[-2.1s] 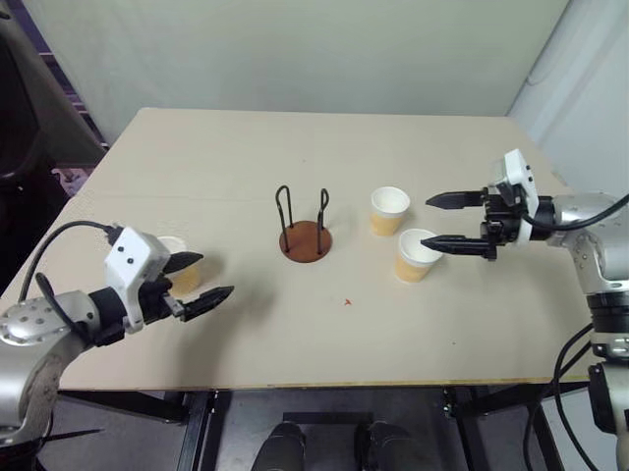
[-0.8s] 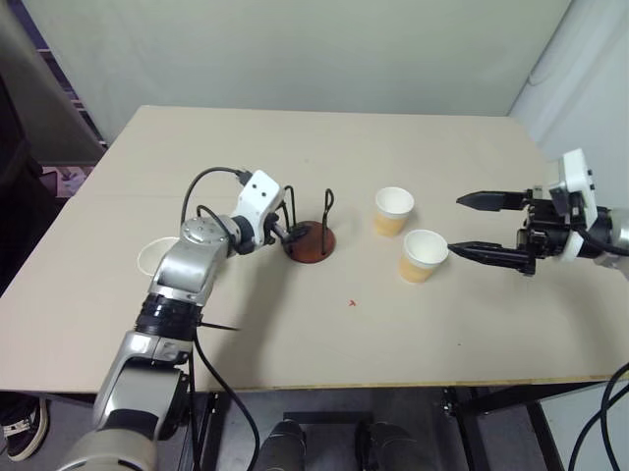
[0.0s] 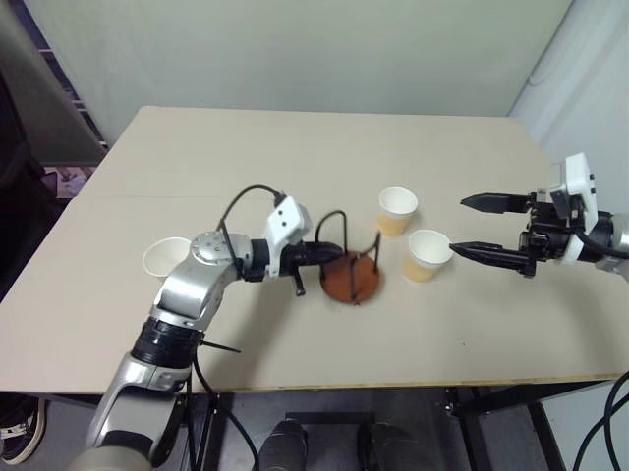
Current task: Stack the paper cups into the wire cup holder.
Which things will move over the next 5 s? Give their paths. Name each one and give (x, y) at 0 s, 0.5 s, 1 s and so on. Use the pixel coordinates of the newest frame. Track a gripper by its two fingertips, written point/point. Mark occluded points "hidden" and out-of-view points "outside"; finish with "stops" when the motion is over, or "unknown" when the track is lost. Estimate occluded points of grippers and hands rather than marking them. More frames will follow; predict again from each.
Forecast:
wire cup holder with wooden base: (350, 264) (358, 289) (365, 290) (360, 290) (357, 290) (354, 289) (354, 289) (353, 289) stops
tan and white paper cup: (428, 255) (428, 255) (428, 255) (422, 254) (429, 217) (426, 189) (382, 235) (357, 281) stops
tan and white paper cup: (396, 211) (396, 211) (396, 211) (389, 210) (386, 209) (382, 209) (382, 209) (381, 208) (377, 206) (382, 198) (378, 182)
tan and white paper cup: (175, 267) (174, 267) (172, 269) (165, 272) (163, 274) (160, 276) (160, 276) (159, 276) stops
left gripper: (344, 253)/(340, 247) (356, 282)/(351, 271) (354, 302)/(347, 267) (327, 305)/(317, 271) (288, 287)/(274, 246) (260, 283)/(246, 238) (268, 286)/(254, 243) (272, 281)/(256, 240) (292, 261)/(271, 222) (298, 265)/(277, 227) (296, 282)/(280, 241)
right gripper: (449, 246)/(460, 202) (444, 260)/(454, 214) (427, 276)/(435, 232) (412, 281)/(416, 241) (421, 238)/(431, 215) (422, 205)/(441, 190) (389, 247)/(400, 222) (383, 271)/(373, 215) (377, 237)/(378, 197) (372, 211)/(376, 196) (378, 187)/(383, 178)

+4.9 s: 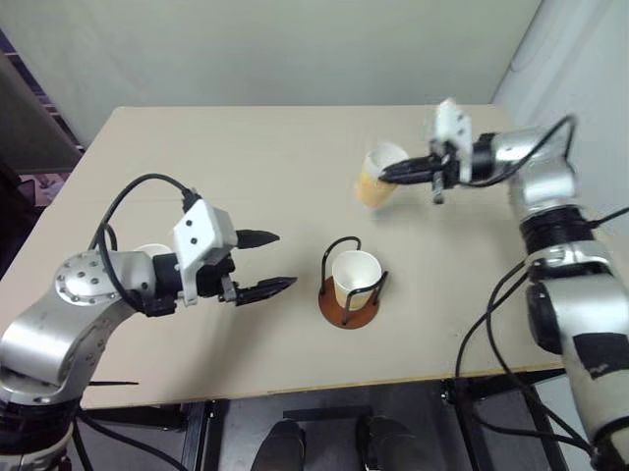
tan and white paper cup: (380, 175) (369, 213) (363, 244) (346, 276) (351, 278) (351, 278) (349, 278) (356, 278) (358, 278) stops
tan and white paper cup: (155, 274) (152, 276) (152, 276) (146, 279) (149, 277) (149, 277) (149, 273) (269, 200) (333, 228) (352, 255) (365, 273)
left gripper: (298, 279)/(280, 237) (291, 296)/(278, 253) (291, 296)/(277, 255) (247, 270)/(229, 228) (168, 283)/(145, 240) (166, 311)/(147, 271) (167, 293)/(160, 278) (277, 227)/(260, 211) (330, 254)/(320, 236) (343, 274)/(346, 248) (349, 285)/(368, 241)
right gripper: (377, 179)/(382, 170) (378, 222)/(384, 209) (371, 251)/(368, 238) (372, 252)/(360, 199) (354, 246)/(344, 191) (356, 247)/(347, 193) (360, 257)/(350, 202) (414, 271)/(402, 217) (454, 273)/(452, 222) (458, 271)/(459, 220) (456, 266)/(458, 215)

